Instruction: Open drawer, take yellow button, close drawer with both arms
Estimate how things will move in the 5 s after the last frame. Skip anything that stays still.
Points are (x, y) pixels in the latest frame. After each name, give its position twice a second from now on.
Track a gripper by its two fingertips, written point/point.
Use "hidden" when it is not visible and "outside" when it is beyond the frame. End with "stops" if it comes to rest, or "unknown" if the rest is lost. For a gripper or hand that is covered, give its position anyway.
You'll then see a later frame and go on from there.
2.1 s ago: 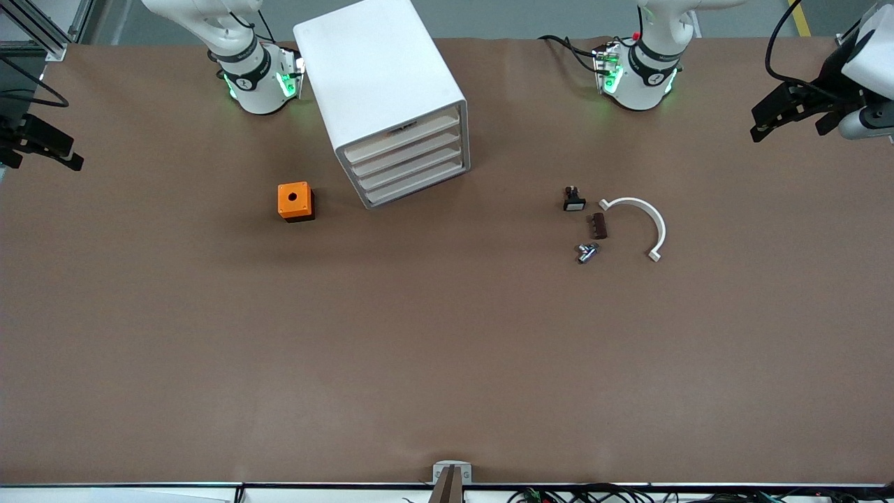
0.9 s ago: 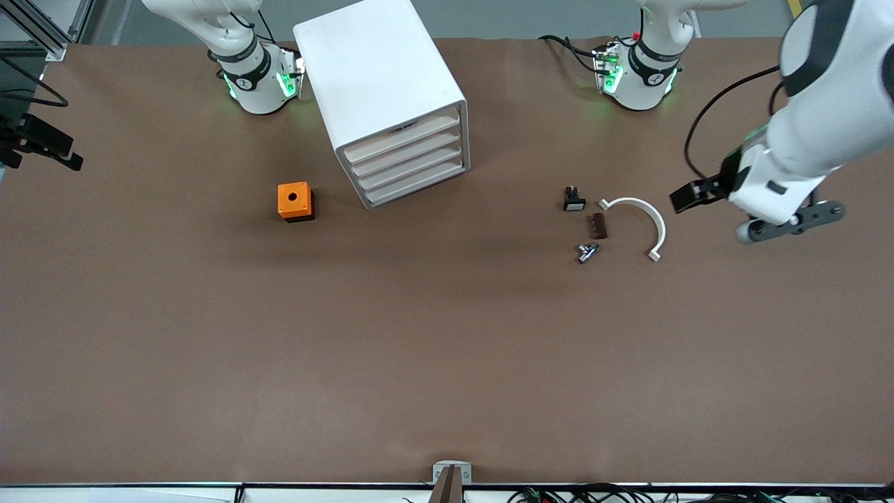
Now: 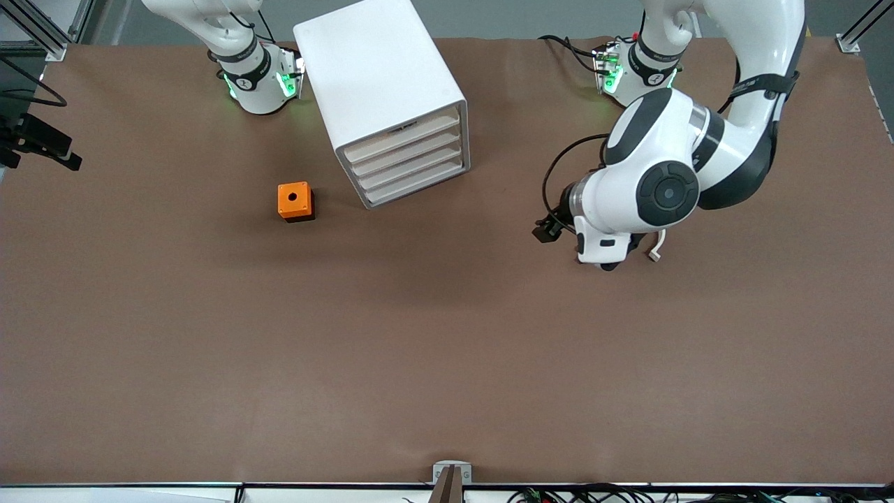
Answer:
white top drawer: (383, 85) (383, 85) (383, 85) (383, 85) (383, 85) (383, 85) (383, 85) (391, 105) (404, 137) (409, 150) (412, 159)
yellow push button: hidden hidden hidden hidden hidden hidden hidden hidden (415, 160) (421, 176) (425, 186)
robot's left gripper: (538, 223)/(569, 189) (491, 204)/(503, 159) (454, 193)/(458, 157) (431, 175)/(427, 151) (421, 160)/(416, 143) (415, 154)/(410, 137) (411, 144)/(407, 132) (409, 142)/(408, 137) (440, 196)/(439, 192) (450, 223)/(447, 198) (511, 272)/(513, 235)
robot's right gripper: (20, 163)/(77, 165) (19, 163)/(76, 165) (17, 163)/(75, 166) (14, 165)/(72, 167) (29, 183)/(85, 186) (53, 225)/(106, 228) (72, 227)/(122, 235) (85, 224)/(133, 235) (135, 218)/(179, 238) (239, 196)/(278, 223) (344, 168)/(377, 199)

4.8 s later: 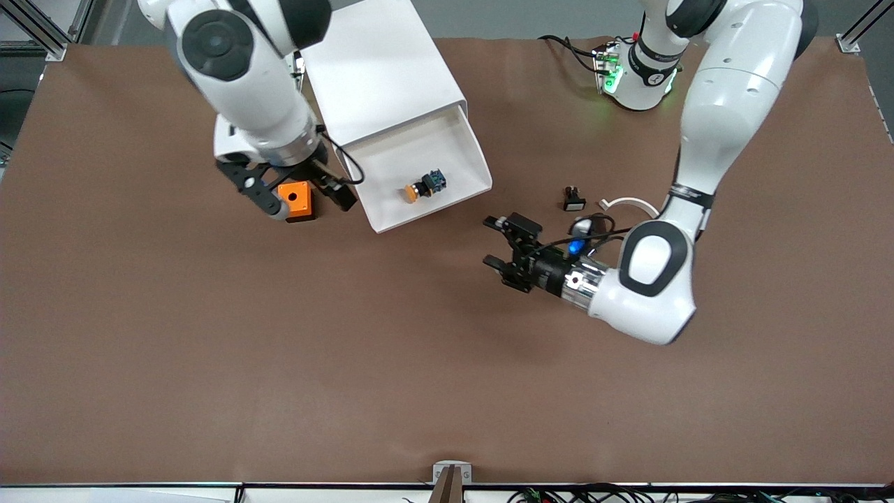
white top drawer: (412, 159) (412, 159) (412, 159) (412, 159) (412, 159) (412, 159) (412, 159) (412, 159) (405, 141) (390, 104) (383, 85)
yellow push button: (425, 186) (425, 186) (425, 186) (425, 186) (425, 186) (425, 186) (422, 183) (346, 203) (220, 244) (135, 286) (124, 311)
robot's left gripper: (486, 257)/(486, 222) (545, 279)/(549, 237) (596, 289)/(608, 248) (611, 290)/(641, 258) (574, 268)/(612, 247) (523, 237)/(563, 223) (464, 229)/(501, 211) (455, 230)/(490, 209) (421, 207)/(456, 187) (403, 170)/(436, 151) (401, 160)/(434, 141)
robot's right gripper: (310, 174)/(346, 204) (387, 170)/(417, 200) (413, 168)/(441, 198) (423, 171)/(450, 200) (414, 172)/(439, 200) (419, 179)/(435, 196) (425, 181)/(437, 193) (355, 191)/(372, 202) (217, 239)/(237, 245) (125, 285)/(144, 287) (122, 306)/(139, 308)

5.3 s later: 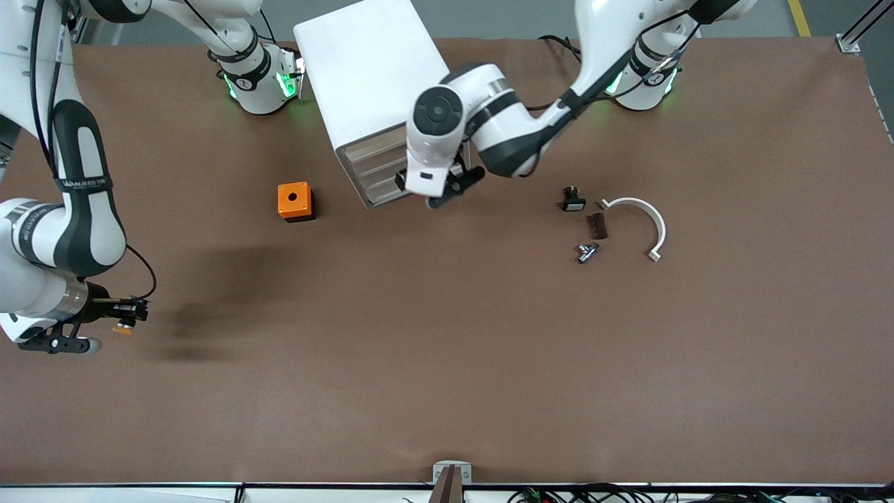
yellow push button: (127, 319) (136, 320) (141, 321) stops
robot's left gripper: (410, 181)/(443, 160) (506, 267)/(540, 240) (641, 274)/(686, 251) (726, 231)/(784, 216) (773, 172)/(837, 165) (755, 153)/(818, 148) (743, 147)/(805, 144) (736, 147)/(797, 144) stops
robot's right gripper: (125, 314)/(142, 315) (130, 317)/(146, 318) (136, 319)/(152, 319) (132, 321)/(155, 320) (120, 321)/(158, 320) (123, 299)/(163, 300) (94, 250)/(138, 252) (53, 232)/(108, 232) (59, 229)/(113, 230) (40, 213)/(99, 214) (28, 197)/(88, 199)

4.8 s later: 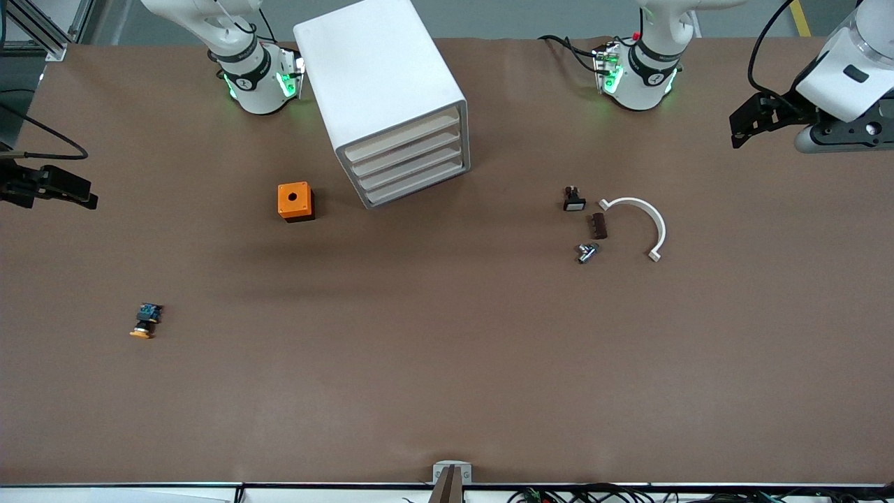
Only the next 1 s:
robot's right gripper: (34, 203)/(94, 203) (16, 179)/(76, 181) (26, 168)/(82, 170)

